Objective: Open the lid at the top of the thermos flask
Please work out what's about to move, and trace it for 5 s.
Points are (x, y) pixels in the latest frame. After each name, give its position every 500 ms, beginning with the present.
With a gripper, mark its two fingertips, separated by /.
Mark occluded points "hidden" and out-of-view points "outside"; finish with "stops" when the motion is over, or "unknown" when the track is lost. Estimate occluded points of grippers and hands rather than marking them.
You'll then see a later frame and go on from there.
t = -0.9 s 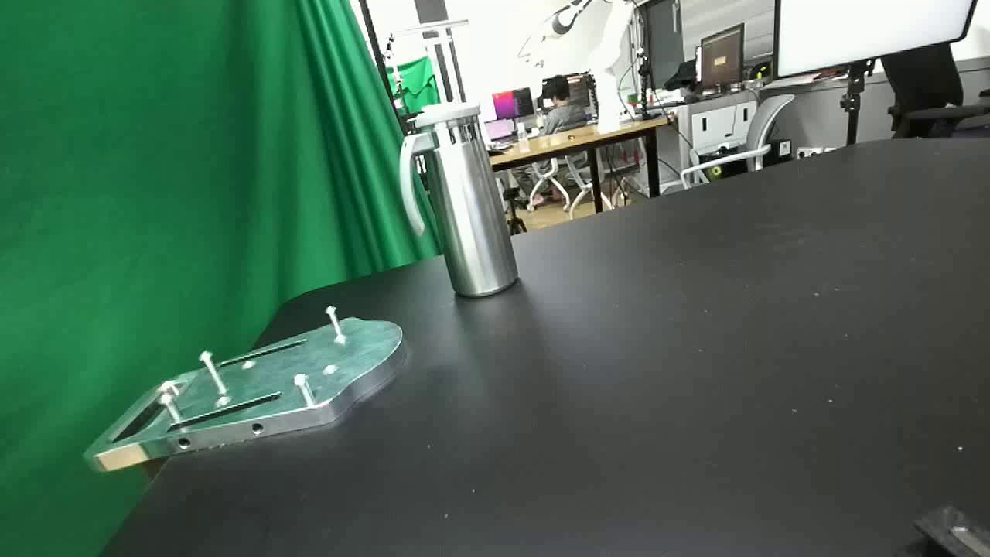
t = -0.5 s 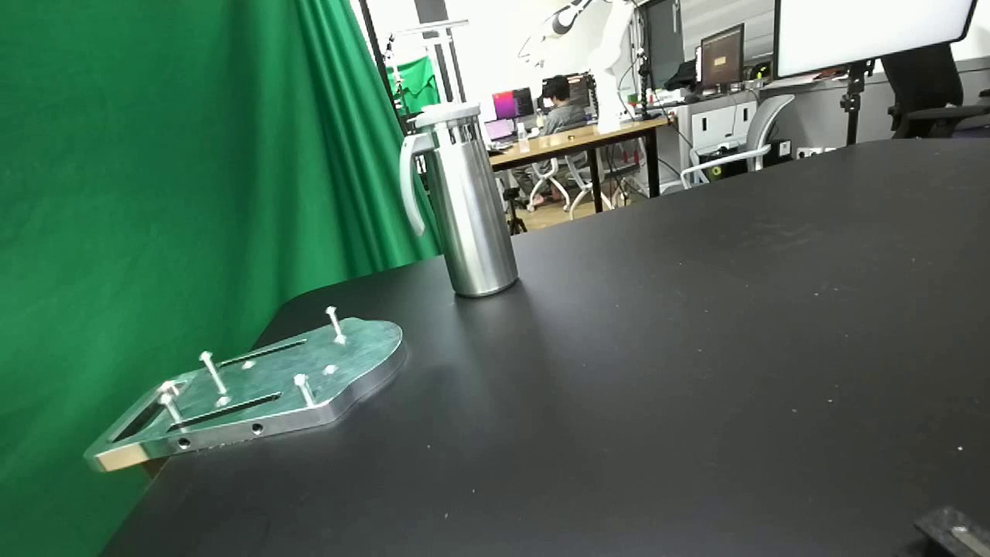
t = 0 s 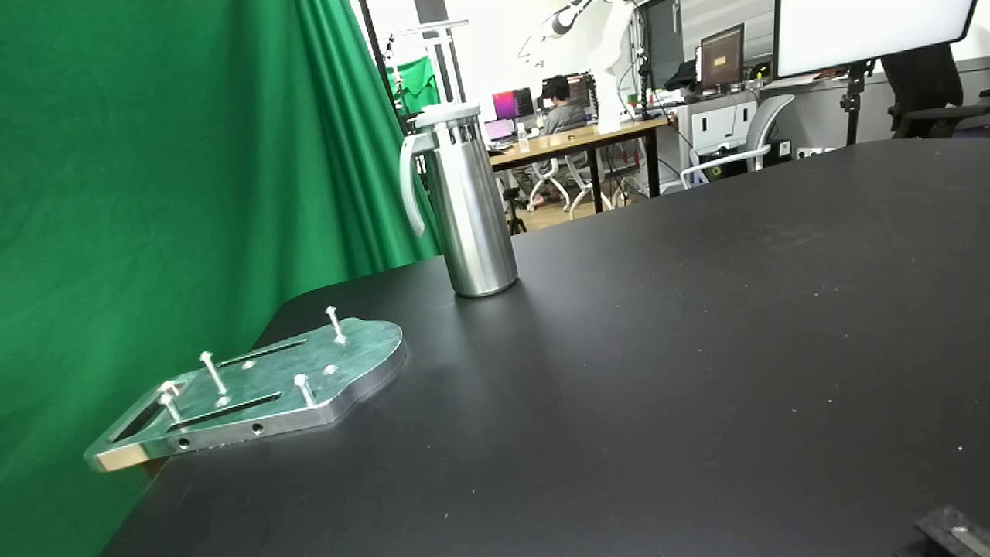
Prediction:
gripper: outside outside outside outside outside (471, 50)/(430, 59) (451, 85)/(446, 86) (444, 94)/(443, 94) (445, 104)/(445, 104) (441, 106)/(440, 106) (433, 105)/(432, 105)

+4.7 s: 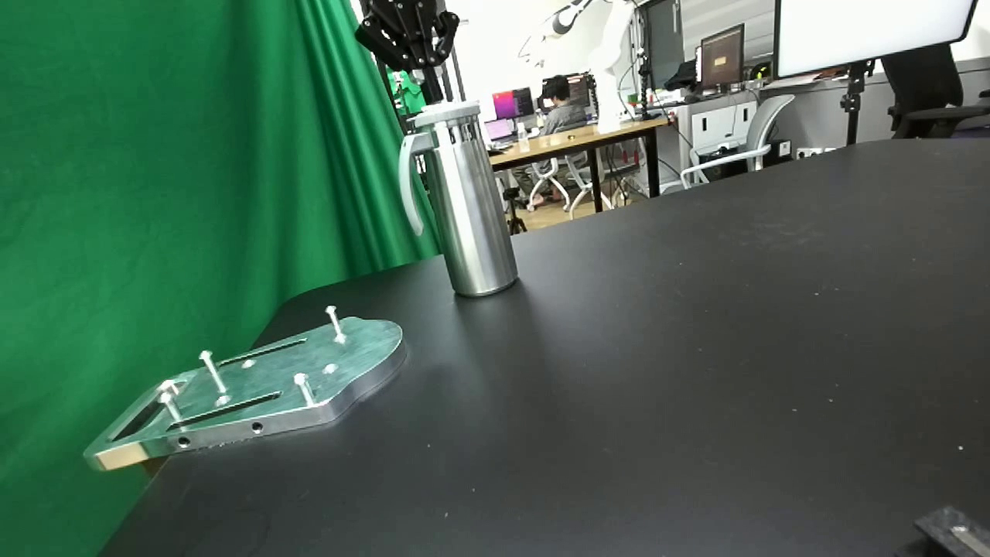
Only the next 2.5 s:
gripper: (437, 105)/(436, 105) (431, 106)/(430, 106) (430, 111)/(430, 111) (431, 113)/(430, 113) (426, 90)/(425, 90) (435, 24)/(409, 27)

